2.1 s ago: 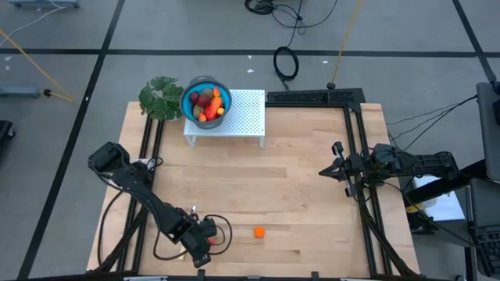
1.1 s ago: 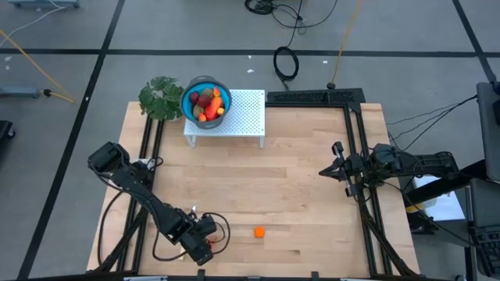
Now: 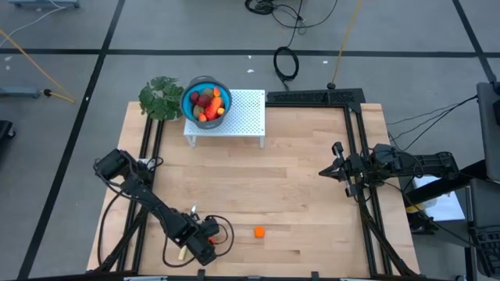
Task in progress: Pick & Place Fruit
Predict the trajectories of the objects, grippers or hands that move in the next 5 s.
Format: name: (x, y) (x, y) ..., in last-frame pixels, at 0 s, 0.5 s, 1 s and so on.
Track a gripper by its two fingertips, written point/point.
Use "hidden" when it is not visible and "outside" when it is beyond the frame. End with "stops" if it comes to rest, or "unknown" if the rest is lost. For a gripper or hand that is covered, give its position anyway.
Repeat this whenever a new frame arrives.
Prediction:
small red fruit: (210, 240) (219, 216) (225, 210) (231, 205) (218, 194) (231, 140) (252, 144) (251, 134) (230, 106) (215, 99) (213, 105)
robot's left gripper: (208, 240)/(211, 247) (219, 218)/(220, 223) (247, 202)/(246, 208) (238, 206)/(232, 212) (223, 204)/(217, 210) (238, 143)/(233, 147) (258, 143)/(257, 148) (255, 134)/(257, 138) (231, 100)/(234, 105) (209, 97)/(212, 101) (209, 106)/(212, 110)
robot's right gripper: (319, 174)/(319, 174) (320, 172)/(320, 172) (318, 169)/(318, 169) (306, 173)/(306, 173) stops

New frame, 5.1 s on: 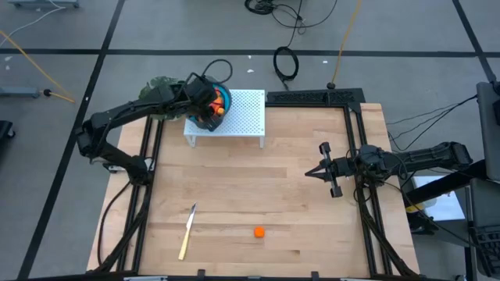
robot's left gripper: (210, 107)/(213, 111) (212, 109)/(215, 113) (212, 105)/(217, 112) (224, 123)/(227, 130) (236, 139)/(236, 139) (241, 155)/(241, 155) (229, 166)/(229, 167) (209, 179)/(209, 179) (197, 185)/(197, 186) (191, 184)/(190, 184) (190, 183)/(190, 184)
robot's right gripper: (305, 174)/(305, 174) (305, 174)/(305, 174) (305, 174)/(305, 174) (306, 173)/(306, 173) (306, 175)/(306, 175) (308, 187)/(308, 187) (297, 201)/(297, 201) (276, 222)/(276, 222) (259, 233)/(259, 233) (260, 236)/(260, 236) (259, 233)/(258, 231)

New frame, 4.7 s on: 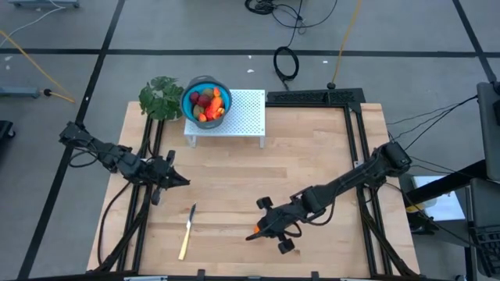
small orange: (259, 232) (259, 232) hidden hidden hidden (259, 233) (259, 233) (259, 233) (256, 229) (249, 208) (241, 188)
robot's right gripper: (259, 234)/(259, 234) (260, 235)/(258, 229) (254, 243)/(249, 231) (259, 241)/(253, 227) (262, 238)/(256, 222) (261, 238)/(255, 222) (261, 240)/(255, 224) (261, 240)/(254, 226) (257, 234)/(253, 225) (244, 211)/(242, 202) (235, 184)/(234, 177)

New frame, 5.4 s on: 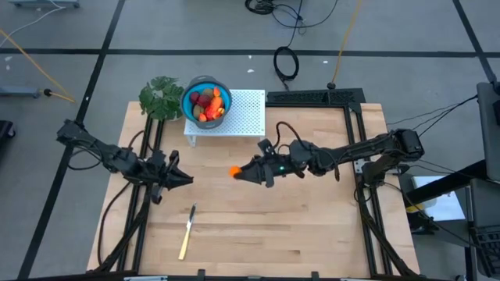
small orange: (235, 172) (236, 175) (239, 170) (243, 159) (245, 153) (245, 152) (246, 152) (247, 154) (237, 144) (228, 132) (221, 121)
robot's left gripper: (194, 181)/(193, 182) (195, 179)/(194, 181) (205, 169)/(201, 180) (216, 154)/(218, 169) (237, 149)/(242, 164) (245, 147)/(251, 161) (247, 148)/(251, 160) (249, 153)/(251, 158) (244, 149)/(246, 154) (229, 125)/(232, 130) (223, 112)/(226, 117)
robot's right gripper: (234, 175)/(233, 173) (235, 176)/(233, 172) (234, 178)/(235, 168) (243, 158)/(245, 150) (244, 154)/(246, 147) (244, 155)/(245, 147) (244, 155)/(245, 147) (244, 157)/(246, 146) (247, 161)/(251, 145) (252, 162)/(256, 152) (251, 168)/(251, 168)

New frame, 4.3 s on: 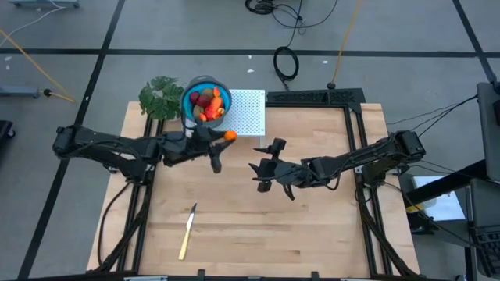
small orange: (230, 136) (224, 125) (217, 115) (207, 107) (203, 109) (202, 111) (202, 112) (202, 114) (204, 115) (205, 116) (207, 117)
robot's left gripper: (233, 134)/(236, 139) (225, 116)/(228, 121) (219, 111)/(223, 116) (208, 103)/(211, 108) (204, 106)/(207, 111) (207, 110)/(209, 115) (207, 109)/(210, 116) (205, 104)/(211, 114) (213, 134)/(217, 145) (212, 168)/(216, 178) (213, 205)/(219, 213)
robot's right gripper: (249, 163)/(254, 149) (252, 167)/(254, 163) (250, 173)/(250, 173) (262, 167)/(262, 167) (290, 162)/(290, 162) (297, 160)/(297, 160) (297, 160)/(297, 160) (297, 160)/(297, 160) (298, 168)/(298, 168) (307, 164)/(307, 164) (316, 161)/(316, 161)

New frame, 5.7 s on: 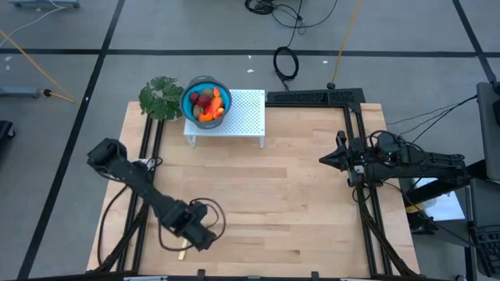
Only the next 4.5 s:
knife with cream handle: (187, 232) (187, 232) (187, 232) (188, 232) (189, 231) (189, 231) (189, 231) (189, 231) (191, 230) (205, 210)
robot's left gripper: (191, 230)/(200, 236) (180, 243)/(190, 248) (177, 249)/(187, 253) (179, 259)/(186, 261) (181, 258)/(186, 260) (180, 256)/(189, 259) (182, 253)/(189, 255) (181, 248)/(188, 250) (184, 248)/(187, 249) (197, 233)/(200, 234)

